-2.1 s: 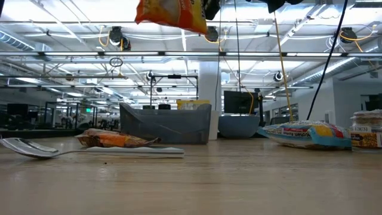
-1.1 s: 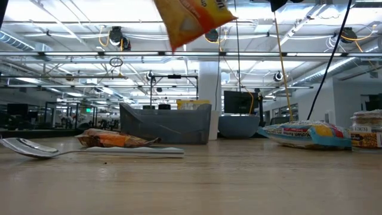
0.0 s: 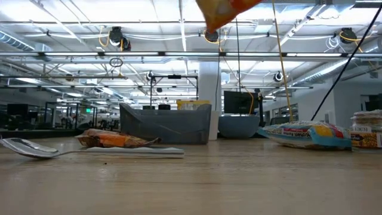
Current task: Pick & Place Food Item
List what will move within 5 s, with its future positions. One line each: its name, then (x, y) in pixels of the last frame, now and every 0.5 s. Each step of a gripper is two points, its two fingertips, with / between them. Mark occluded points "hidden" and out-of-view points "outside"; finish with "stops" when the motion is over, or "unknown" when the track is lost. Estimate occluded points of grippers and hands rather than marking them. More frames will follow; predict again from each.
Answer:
orange ramen packet: (226, 1) (228, 1) (231, 2) (233, 2) (227, 1) (224, 1) (225, 1) (226, 1) (230, 1) (227, 1) (226, 1)

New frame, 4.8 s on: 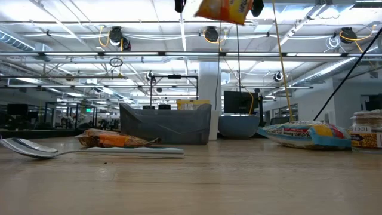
orange ramen packet: (226, 1) (225, 2) (225, 2) (224, 2) (225, 3) (222, 9) (195, 40) (190, 63) (194, 80) (195, 89) (196, 97)
robot's right gripper: outside outside outside outside outside outside (193, 23)/(193, 23) (185, 48)/(185, 48) (193, 63)/(193, 63) (193, 67)/(193, 67) (193, 76)/(193, 76)

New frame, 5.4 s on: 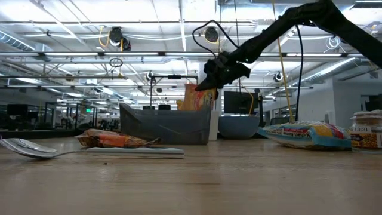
orange ramen packet: (197, 103) (196, 106) (195, 109) (193, 112) (193, 115) stops
robot's left gripper: outside outside outside outside outside outside outside (79, 25)/(79, 8) (11, 78)/(17, 64) (17, 114)/(32, 105) outside/(11, 120)
robot's right gripper: (196, 89)/(196, 89) (190, 96)/(190, 96) (189, 98)/(189, 98) (189, 99)/(189, 99) (189, 101)/(189, 102) (189, 78)/(191, 81) (190, 39)/(191, 46) (187, 1)/(186, 13) outside/(177, 14) outside outside

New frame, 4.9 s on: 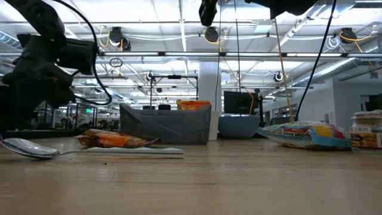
iridescent spoon: hidden hidden hidden hidden hidden hidden hidden (7, 140) (8, 140) (31, 119) (73, 82)
robot's left gripper: outside/(6, 124) (17, 89)/(37, 84) outside outside outside outside outside outside outside outside (75, 85)/(76, 84)
robot's right gripper: outside outside outside outside/(180, 11) outside outside outside outside stops

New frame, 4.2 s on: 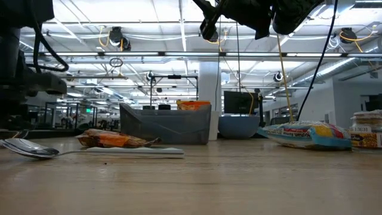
iridescent spoon: (8, 139) (51, 102) (93, 64) (132, 39) (163, 34) (176, 30) (182, 32) (180, 46) (179, 45) (195, 29) hidden
robot's left gripper: outside (26, 119)/(27, 119) (99, 64)/(100, 64) (140, 40)/(140, 40) (171, 34)/(171, 34) (180, 26)/(180, 26) (184, 19)/(184, 19) (184, 18)/(184, 17) (191, 8)/(193, 4) outside outside
robot's right gripper: outside outside outside/(183, 2) (178, 17)/(178, 30) (177, 32)/(180, 41) (180, 38)/(184, 46) (185, 51)/(187, 53) (188, 55)/(188, 55) (188, 54)/(188, 54) (199, 40)/(199, 40) outside

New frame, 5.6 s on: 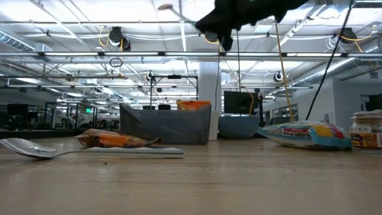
iridescent spoon: (184, 18) (172, 50) (159, 82) (156, 101) (159, 112) (155, 112) (153, 112) (155, 117) (156, 119) (160, 126) (163, 133)
robot's right gripper: (196, 26)/(196, 26) (171, 59)/(171, 59) (174, 87)/(174, 87) (184, 105)/(184, 105) (188, 119)/(188, 119) (181, 117)/(181, 117) (181, 117)/(181, 117) (180, 126)/(180, 126) (180, 126)/(180, 126) (180, 120)/(182, 121) (175, 65)/(177, 70)

